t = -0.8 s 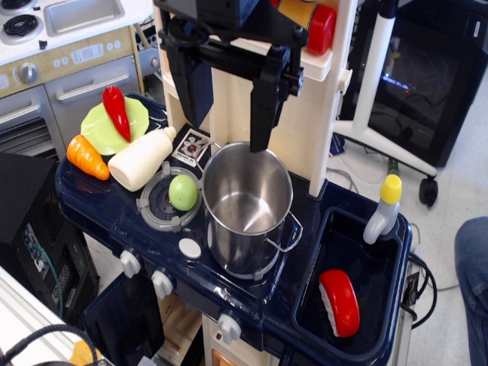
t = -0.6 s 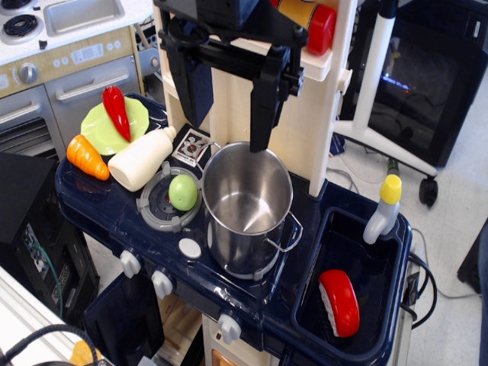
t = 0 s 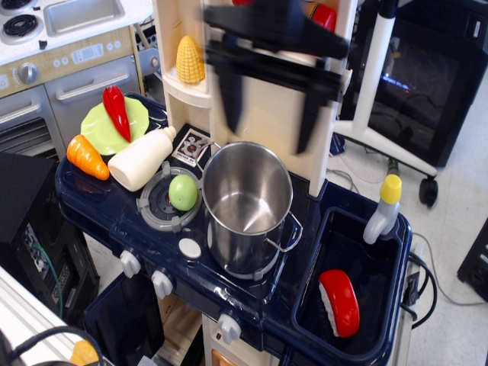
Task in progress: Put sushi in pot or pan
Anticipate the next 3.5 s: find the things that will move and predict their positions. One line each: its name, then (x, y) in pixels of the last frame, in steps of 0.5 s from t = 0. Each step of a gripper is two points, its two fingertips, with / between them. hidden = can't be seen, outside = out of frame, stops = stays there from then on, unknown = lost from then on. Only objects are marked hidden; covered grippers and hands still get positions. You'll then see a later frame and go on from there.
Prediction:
red and white sushi: (339, 303) (339, 303) (339, 303) (339, 303) (339, 303) (337, 307) (327, 270) (304, 171)
steel pot: (246, 207) (246, 207) (246, 207) (246, 207) (246, 207) (246, 207) (240, 201) (233, 198)
black robot gripper: (233, 132)/(300, 153) (311, 190)/(376, 202) (336, 240)/(394, 249) (329, 277)/(381, 281) (319, 294)/(364, 297) (317, 302)/(360, 303) (307, 264)/(350, 263) (280, 171)/(323, 175)

